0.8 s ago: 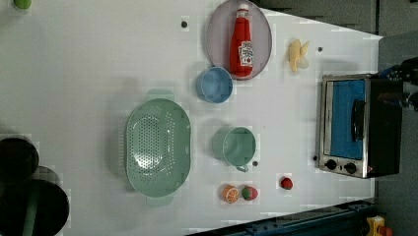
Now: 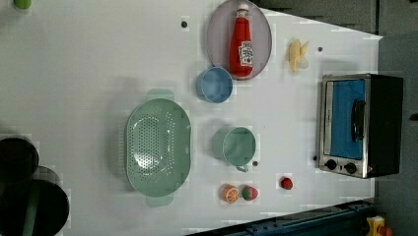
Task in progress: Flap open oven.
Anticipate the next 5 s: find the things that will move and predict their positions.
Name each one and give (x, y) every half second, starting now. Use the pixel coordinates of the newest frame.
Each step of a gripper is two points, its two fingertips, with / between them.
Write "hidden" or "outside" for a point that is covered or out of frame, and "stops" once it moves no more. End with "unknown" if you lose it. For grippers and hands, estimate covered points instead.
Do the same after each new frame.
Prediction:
blue oven door with black handle: (346, 120) (346, 120) (346, 120) (346, 120) (346, 120) (346, 120) (346, 120) (346, 120) (344, 120) (334, 119) (318, 118)
robot gripper: outside outside (389, 135)/(390, 140) (395, 126)/(396, 129) (386, 124)/(386, 127) (368, 122)/(369, 126) (360, 121)/(360, 124) (356, 120)/(356, 123) (350, 119)/(350, 122) (331, 117)/(331, 120) (305, 116)/(305, 120)

